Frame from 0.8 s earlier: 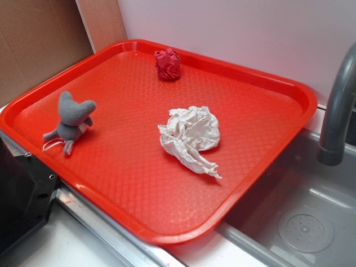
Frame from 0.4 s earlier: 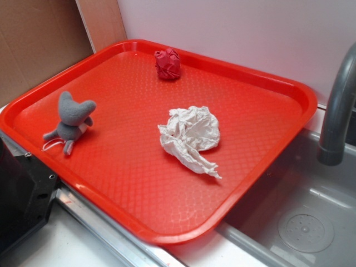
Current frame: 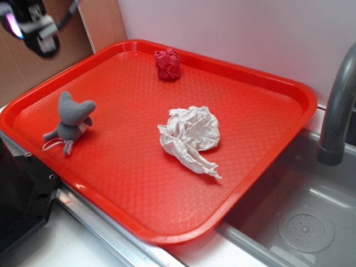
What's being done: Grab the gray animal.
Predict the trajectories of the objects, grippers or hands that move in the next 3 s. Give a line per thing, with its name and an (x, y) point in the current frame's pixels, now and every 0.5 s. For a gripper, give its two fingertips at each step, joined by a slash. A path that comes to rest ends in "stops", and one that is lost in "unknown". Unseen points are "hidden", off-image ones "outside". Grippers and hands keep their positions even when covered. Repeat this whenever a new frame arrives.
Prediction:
gray plush mouse: (72, 121) (70, 123) (61, 129) (61, 129) (59, 131) (50, 116) (49, 39)
robot's right gripper: (29, 38)/(53, 52) (86, 111)/(104, 126) (75, 122)/(93, 140) (70, 109)/(90, 126) (69, 122)/(85, 138) (68, 116)/(79, 127) (64, 29)/(81, 36)

